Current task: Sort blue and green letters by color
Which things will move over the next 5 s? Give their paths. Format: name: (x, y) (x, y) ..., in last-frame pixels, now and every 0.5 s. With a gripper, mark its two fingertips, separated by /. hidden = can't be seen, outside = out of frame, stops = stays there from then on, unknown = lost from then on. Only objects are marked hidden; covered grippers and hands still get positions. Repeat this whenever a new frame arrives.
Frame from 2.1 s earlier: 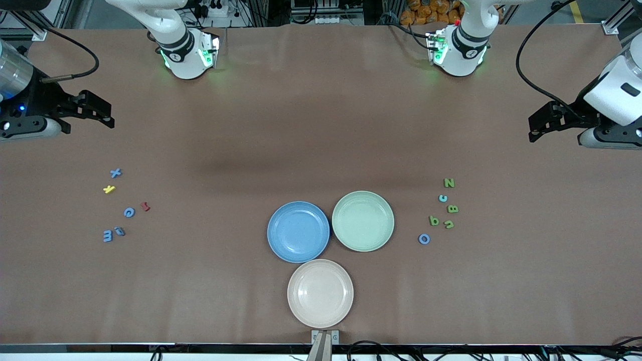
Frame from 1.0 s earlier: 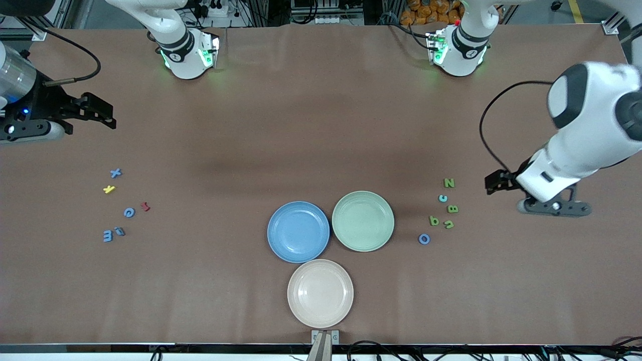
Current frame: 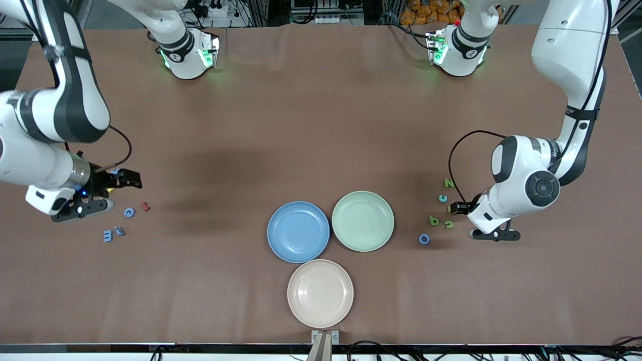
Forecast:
green letter B: (452, 209) hidden hidden hidden hidden hidden hidden hidden (359, 213) stops
small blue angular letter: (119, 232) hidden hidden hidden hidden hidden hidden (167, 226) hidden hidden (284, 210)
robot's left gripper: (454, 213)/(476, 214) (450, 210)/(470, 210) (447, 211)/(466, 211) (446, 212)/(462, 212) (443, 211)/(459, 211) (446, 212)/(455, 211) (438, 216)/(448, 216) (386, 209)/(396, 210) (357, 211)/(372, 214) (397, 225)/(424, 232) (426, 226)/(452, 225)
robot's right gripper: (109, 194)/(139, 185) (116, 229)/(143, 213) (110, 238)/(134, 218) (109, 237)/(132, 218) (109, 237)/(132, 219) (117, 232)/(128, 224) (127, 229)/(129, 228) (162, 225)/(165, 223) (213, 211)/(216, 210) (262, 199)/(265, 200) (278, 205)/(280, 207)

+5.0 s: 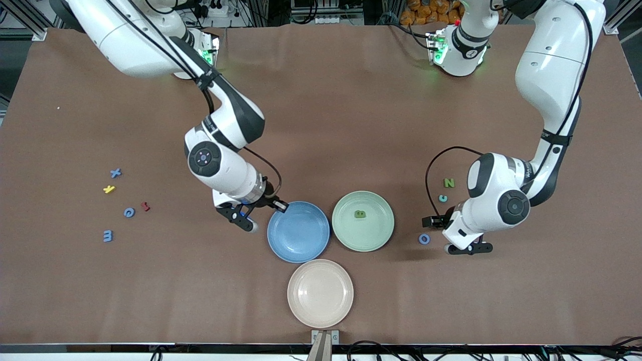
small blue angular letter: (284, 210) (289, 219) (284, 234) stops
robot's left gripper: (426, 225)/(451, 224) (429, 224)/(451, 220) (426, 222)/(445, 218) (424, 220)/(439, 217) (425, 219)/(434, 217) (428, 221)/(431, 221) (411, 223)/(414, 223) (368, 210)/(376, 209) (373, 221)/(399, 216) (425, 234)/(453, 232) (445, 237)/(474, 237)
robot's right gripper: (280, 206)/(282, 207) (292, 216)/(294, 217) (279, 216)/(296, 226) (224, 221)/(250, 227) (156, 237)/(183, 230) (109, 239)/(138, 229) (105, 238)/(132, 226) (95, 238)/(122, 226) (99, 239)/(125, 227) (96, 238)/(122, 227) (103, 237)/(114, 232)

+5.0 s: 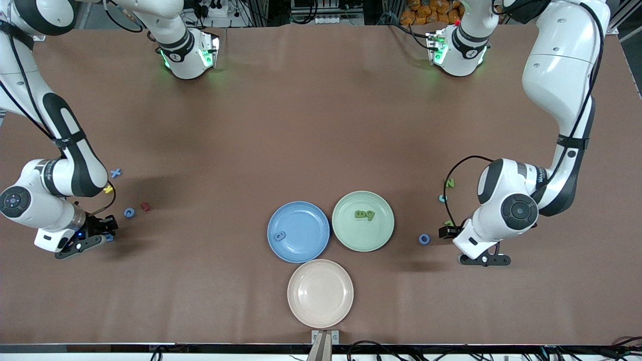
green letter U: (448, 224) (448, 224) (448, 224) (448, 224) hidden hidden hidden (364, 221) stops
blue letter E: (108, 237) (126, 235) (172, 226) (219, 218) (274, 212) (294, 214) (312, 216) stops
robot's left gripper: (445, 237)/(474, 237) (441, 239)/(468, 239) (439, 238)/(460, 233) (442, 231)/(461, 223) (441, 227)/(455, 222) (438, 226)/(445, 224) (395, 217)/(403, 216) (366, 214)/(378, 213) (377, 225)/(405, 222) (405, 222)/(433, 221) (419, 222)/(447, 221)
robot's right gripper: (103, 237)/(113, 232) (118, 237)/(126, 234) (166, 222)/(173, 221) (218, 209)/(226, 209) (271, 211)/(278, 210) (278, 214)/(290, 212) (248, 212)/(272, 210) (199, 206)/(224, 204) (139, 204)/(166, 201) (121, 208)/(148, 202) (119, 212)/(145, 205)

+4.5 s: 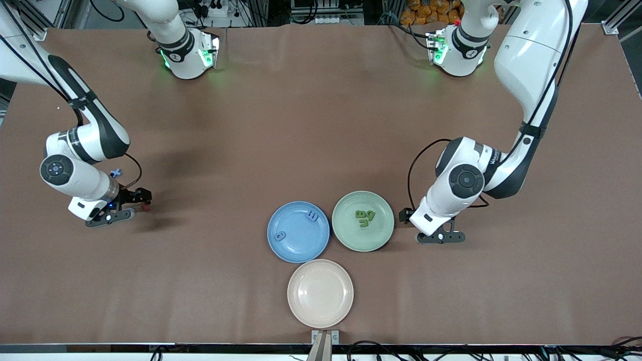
blue letter G: (129, 213) (129, 213) (129, 213) (130, 213) (131, 213) (132, 213) (132, 213) (132, 213) (132, 213) (134, 213) (160, 208)
red letter I: (145, 207) (145, 207) (145, 208) (145, 209) (147, 210) (151, 214) (151, 214) (151, 214) (151, 214) (151, 214) (159, 214)
robot's left gripper: (406, 222)/(433, 221) (420, 223)/(447, 221) (428, 223)/(454, 218) (431, 224)/(456, 216) (431, 221)/(455, 211) (430, 215)/(454, 204) (428, 201)/(453, 193) (437, 195)/(464, 192) (433, 188)/(459, 186) (437, 186)/(460, 185) (446, 188)/(467, 187)
robot's right gripper: (121, 208)/(148, 202) (119, 212)/(145, 205) (114, 214)/(140, 207) (113, 215)/(139, 207) (126, 217)/(152, 210) (121, 219)/(147, 213) (116, 215)/(142, 208) (118, 214)/(144, 207) (123, 213)/(145, 207) (128, 213)/(138, 211) (156, 207)/(165, 205)

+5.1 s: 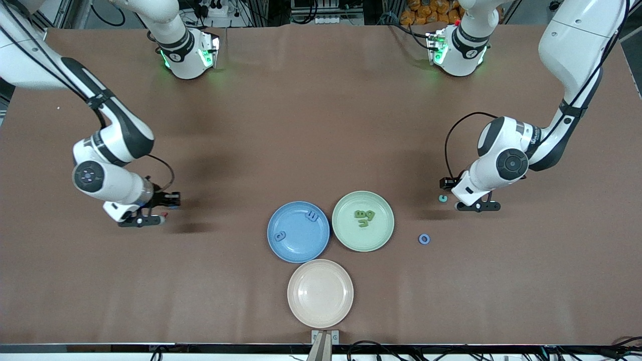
blue letter G: (173, 206) (237, 197) (267, 203) (292, 211) (287, 219) stops
robot's left gripper: (445, 187)/(466, 187) (441, 186)/(460, 187) (440, 186)/(457, 186) (441, 186)/(452, 186) (441, 188)/(450, 188) (431, 199)/(440, 199) (385, 207)/(395, 209) (359, 223)/(372, 226) (371, 235)/(400, 243) (457, 222)/(498, 225) (518, 197)/(562, 198)
robot's right gripper: (171, 203)/(180, 203) (233, 194)/(243, 196) (265, 197)/(274, 200) (290, 208)/(298, 210) (272, 207)/(291, 212) (226, 201)/(252, 205) (183, 186)/(210, 189) (146, 174)/(171, 172) (125, 172)/(150, 166) (135, 175)/(161, 168) (142, 176)/(169, 170)

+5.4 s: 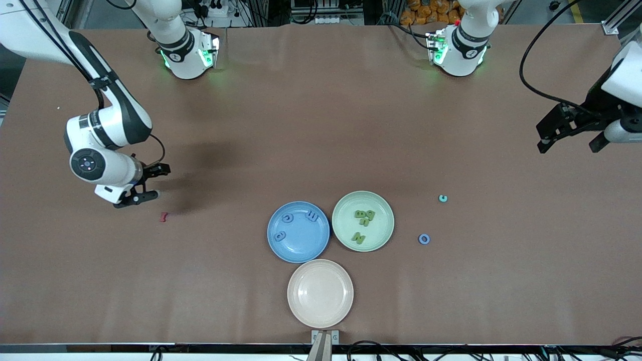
robot's left gripper: (541, 152)/(589, 151) (550, 142)/(596, 139) (545, 142)/(591, 139) (538, 140)/(582, 138) (534, 141)/(577, 140) stops
robot's right gripper: (138, 179)/(164, 172) (119, 177)/(145, 169) (108, 173)/(132, 164) (110, 173)/(132, 163) (107, 178)/(129, 167) (107, 178)/(128, 168) (99, 186)/(122, 175) (102, 179)/(124, 169) (101, 177)/(125, 167) (103, 176)/(126, 167) (109, 175)/(123, 170)

